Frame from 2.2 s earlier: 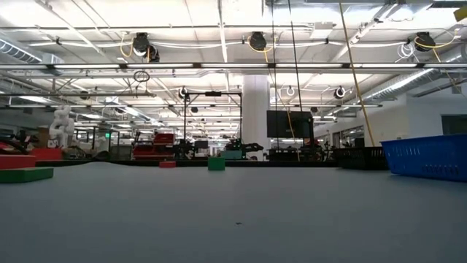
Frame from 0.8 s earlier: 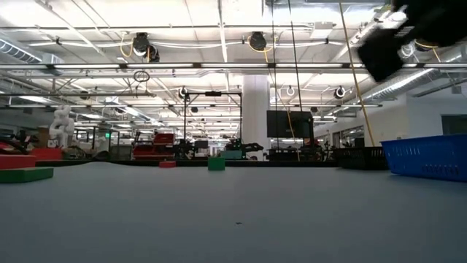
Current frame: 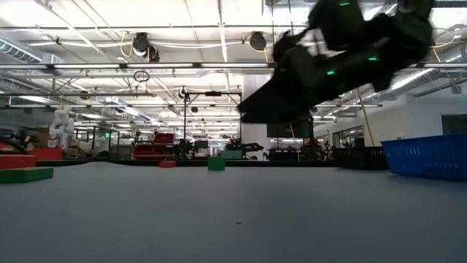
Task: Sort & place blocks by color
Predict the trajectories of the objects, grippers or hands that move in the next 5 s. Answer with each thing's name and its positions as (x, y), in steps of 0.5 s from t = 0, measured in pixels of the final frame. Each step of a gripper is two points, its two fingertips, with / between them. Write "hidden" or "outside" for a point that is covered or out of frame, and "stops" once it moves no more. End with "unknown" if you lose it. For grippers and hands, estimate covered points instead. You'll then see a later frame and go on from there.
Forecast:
green cube block: (216, 164) (216, 164) (216, 164) (214, 163) (212, 162) (214, 163) (216, 164) (217, 164) (217, 164) (220, 164) (226, 164)
robot's left gripper: outside (185, 6)/(200, 6) (173, 5)/(188, 5) (172, 6)/(186, 8) (172, 7)/(187, 8) (172, 8)/(187, 9) (172, 8)/(186, 9) (171, 7)/(184, 8) (172, 11)/(185, 12) stops
robot's right gripper: (245, 107)/(248, 117) (214, 110)/(225, 115) (208, 130)/(217, 132) (216, 150)/(226, 149) (218, 158)/(224, 157) (221, 155)/(223, 155) (227, 131)/(227, 131) (217, 122)/(223, 123) (220, 149)/(228, 149) (211, 155)/(220, 155) (227, 167)/(231, 166)

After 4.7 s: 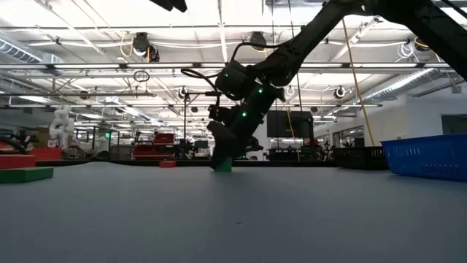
green cube block: (223, 164) (228, 164) (260, 123) (304, 114) (350, 113) (364, 123) hidden hidden hidden hidden hidden
robot's left gripper: (172, 10)/(186, 12) (172, 10)/(185, 11) (172, 13)/(185, 13) (170, 7)/(182, 6) (170, 7)/(182, 5) (170, 7)/(182, 5) (170, 7)/(182, 5) (170, 6)/(180, 6) (179, 18)/(189, 14) (186, 42)/(198, 37) (105, 84)/(125, 86)
robot's right gripper: (218, 161)/(225, 161) (231, 167)/(234, 166) (259, 127)/(261, 126) (302, 107)/(305, 107) (345, 114)/(350, 113) (359, 126)/(365, 124) (355, 126)/(365, 124) (322, 110)/(328, 117) (303, 85)/(305, 96) (301, 84)/(299, 94) (305, 89)/(301, 98)

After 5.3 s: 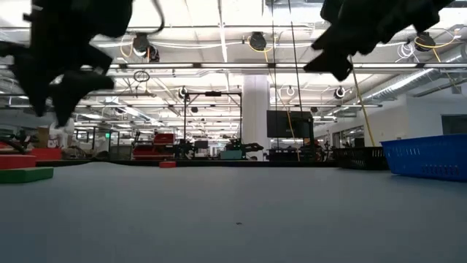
red rectangular block: (15, 161) (15, 161) (15, 161) (15, 161) (15, 161) (17, 161) (94, 117) (220, 44) (255, 42) (283, 35) (286, 27)
robot's left gripper: (40, 115)/(61, 125) (0, 137)/(25, 147) (11, 137)/(36, 144) outside/(23, 156) (0, 163)/(20, 177) (5, 167)/(18, 177) (50, 149)/(58, 154) (218, 51)/(224, 40) (252, 49)/(258, 38) (281, 41)/(286, 27) (280, 32)/(286, 23)
robot's right gripper: (316, 48)/(309, 67) (327, 26)/(316, 47) (328, 29)/(318, 50) (328, 30)/(318, 52) (328, 30)/(318, 52) (329, 31)/(318, 52) (328, 30)/(317, 51) (321, 13)/(308, 33) outside (329, 22)/(316, 22) (318, 0)/(306, 22)

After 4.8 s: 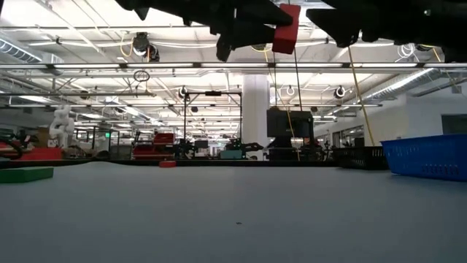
red rectangular block: (287, 28) (284, 26) (298, 27) (299, 34) (304, 45) (334, 69) (381, 101) (416, 121) (426, 122) hidden hidden
robot's left gripper: (282, 35)/(287, 23) (279, 30)/(285, 21) (291, 30)/(298, 20) (294, 36)/(300, 26) (286, 46)/(297, 30) (258, 38)/(272, 16) (257, 40)/(271, 18) (255, 43)/(269, 22) (252, 50)/(266, 30) (240, 61)/(258, 46) (199, 101)/(222, 96)
robot's right gripper: outside/(309, 15) outside/(305, 21) outside/(290, 20) (287, 11)/(280, 25) (286, 20)/(282, 27) (315, 62)/(312, 67) (353, 93)/(353, 99) (379, 109)/(380, 114) (393, 117)/(396, 123) (361, 80)/(362, 95) (337, 50)/(334, 68)

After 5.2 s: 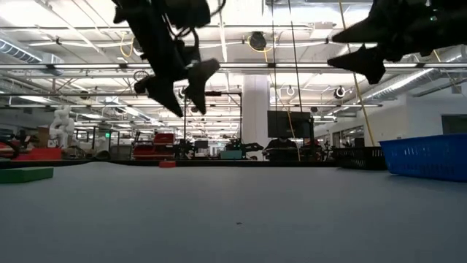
red rectangular block: (167, 164) (167, 164) (167, 164) (167, 164) (169, 164) (209, 121) (231, 97) (246, 81) (253, 69) (253, 61) (253, 60)
robot's left gripper: (183, 115)/(205, 113) (171, 120)/(184, 119) (161, 148)/(181, 147) (156, 167)/(177, 168) (166, 167)/(174, 168) (203, 126)/(211, 123) (279, 57)/(285, 46) (262, 76)/(271, 72) (251, 66)/(259, 67) (250, 62)/(257, 63) (252, 54)/(259, 56)
robot's right gripper: (335, 39)/(331, 59) (335, 25)/(329, 47) (337, 16)/(329, 38) (338, 28)/(330, 49) (338, 28)/(330, 50) (338, 29)/(331, 51) (350, 24)/(335, 51) (338, 23)/(325, 54) (294, 43)/(293, 71) (257, 40)/(260, 66) (257, 45)/(259, 58)

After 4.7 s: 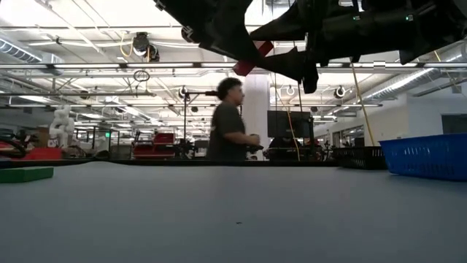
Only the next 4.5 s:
red rectangular block: (253, 58) (252, 62) (309, 77) (366, 91) (390, 97) (443, 115) (457, 124) (458, 128) (457, 128) hidden
robot's left gripper: (250, 59)/(258, 59) (252, 51)/(264, 54) (240, 56)/(258, 65) (237, 61)/(250, 70) (235, 59)/(246, 68) (235, 59)/(245, 68) (235, 57)/(246, 66) (221, 4)/outside outside outside
robot's right gripper: (256, 40)/(260, 63) (258, 54)/(259, 58) (268, 64)/(268, 67) (353, 73)/(352, 76) (388, 88)/(387, 91) (445, 110)/(445, 113) (452, 105)/(450, 111) (434, 76)/(427, 94) (454, 66)/(447, 89) (451, 111)/(449, 121)

